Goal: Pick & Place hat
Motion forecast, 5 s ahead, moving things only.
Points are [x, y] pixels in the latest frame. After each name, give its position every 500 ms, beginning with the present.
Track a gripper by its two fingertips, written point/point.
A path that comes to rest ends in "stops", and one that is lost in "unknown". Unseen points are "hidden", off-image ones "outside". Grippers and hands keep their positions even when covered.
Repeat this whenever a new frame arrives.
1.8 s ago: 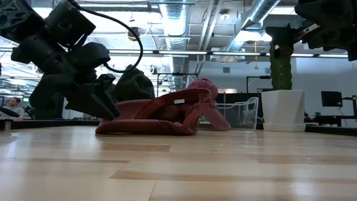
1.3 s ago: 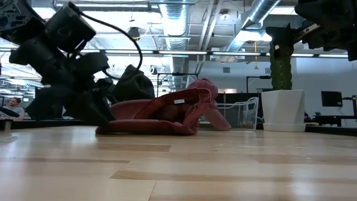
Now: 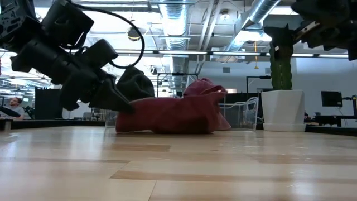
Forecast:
red baseball cap: [173, 113] [200, 64] [198, 39] [197, 36] [199, 37] [200, 41] [201, 45] [201, 47] [200, 39] [204, 30] [205, 27]
robot's left gripper: [133, 111]/[133, 111] [146, 64]/[145, 64] [146, 29]/[146, 28] [146, 29]/[146, 28] [144, 26]/[143, 26] [144, 37]/[144, 37] [142, 39]/[142, 38] [143, 43]/[143, 42] [147, 36]/[146, 35] [144, 17]/[144, 17] [144, 20]/[144, 20]
robot's right gripper: [289, 9]/[265, 30] [254, 17]/[246, 36] [229, 43]/[234, 53] [222, 56]/[236, 57] [185, 50]/[198, 48] [192, 37]/[201, 34] [204, 37]/[219, 36] [223, 39]/[239, 33] [224, 36]/[239, 28] [201, 46]/[210, 44] [197, 45]/[202, 46]

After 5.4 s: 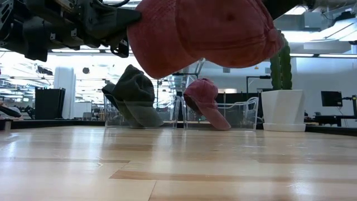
red baseball cap: [202, 28] [201, 31] [205, 36] [197, 16] [185, 7] [173, 1] [176, 11] [172, 7] hidden hidden hidden
robot's left gripper: [140, 16]/[139, 15] [139, 18]/[138, 17] [138, 21]/[138, 20] [144, 13]/[144, 12] outside outside outside outside outside outside outside
robot's right gripper: [198, 52]/[210, 52] [225, 50]/[240, 46] [229, 63]/[237, 60] [218, 34]/[226, 39] [195, 20]/[202, 30] outside outside [208, 12]/[223, 13] [222, 39]/[233, 34] outside outside

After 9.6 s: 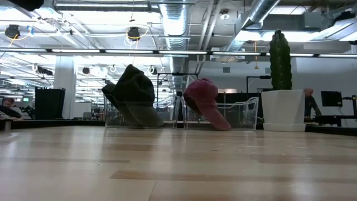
red baseball cap: hidden hidden [184, 11] [193, 3] [174, 48] [172, 58] [172, 55] [173, 58] [174, 63] [174, 66] [176, 70]
robot's left gripper: outside outside outside [148, 13]/[149, 12] [174, 24]/[174, 24] [185, 33]/[185, 33] [186, 17]/[186, 17] [183, 31]/[183, 31] [165, 39]/[165, 39] [135, 2]/[135, 2] [143, 23]/[139, 18]
robot's right gripper: outside outside [217, 37]/[217, 37] [223, 14]/[222, 15] [207, 74]/[207, 74] [197, 82]/[197, 82] [194, 81]/[194, 81] [195, 81]/[195, 81] [202, 88]/[202, 88] [202, 89]/[202, 89] [206, 92]/[205, 92]

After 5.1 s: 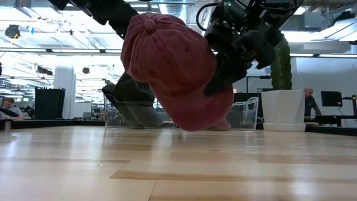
red baseball cap: [176, 71] [177, 72] [176, 70] [175, 67] [166, 66] [143, 67] [120, 68] [114, 65] [131, 53] [159, 39] [200, 34]
robot's left gripper: [144, 25]/[139, 19] [142, 19]/[134, 10] [150, 33]/[144, 25] [151, 30]/[151, 29] [151, 19]/[151, 19] [151, 18]/[151, 17] [142, 14]/[142, 14] [126, 7]/[126, 7] [136, 1]/[135, 1] outside outside
robot's right gripper: [206, 93]/[206, 93] [206, 93]/[206, 93] [206, 94]/[206, 94] [205, 93]/[205, 93] [202, 86]/[200, 88] [210, 90]/[204, 95] [216, 92]/[211, 96] [212, 88]/[209, 92] [206, 69]/[203, 74] [245, 13]/[239, 21] [273, 7]/[264, 16]

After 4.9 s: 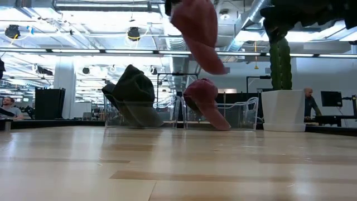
red baseball cap: [199, 31] [204, 46] [208, 61] [212, 74] [214, 81] [216, 85] [215, 86] [217, 87] [218, 88] [215, 84] [211, 79]
robot's left gripper: outside [211, 14]/[211, 14] [221, 20]/[221, 20] [217, 38]/[218, 38] [218, 48]/[218, 48] [219, 51]/[219, 51] [214, 55]/[214, 55] [217, 54]/[217, 53] [216, 55]/[218, 52] [214, 49]/[215, 47] [210, 40]/[212, 38]
robot's right gripper: [272, 3]/[262, 13] [274, 9]/[264, 18] [273, 10]/[263, 19] [273, 11]/[264, 19] [274, 12]/[264, 21] [274, 12]/[264, 21] [274, 12]/[264, 21] [274, 12]/[264, 21] [274, 14]/[264, 23] [262, 32]/[256, 39] [260, 40]/[255, 46]

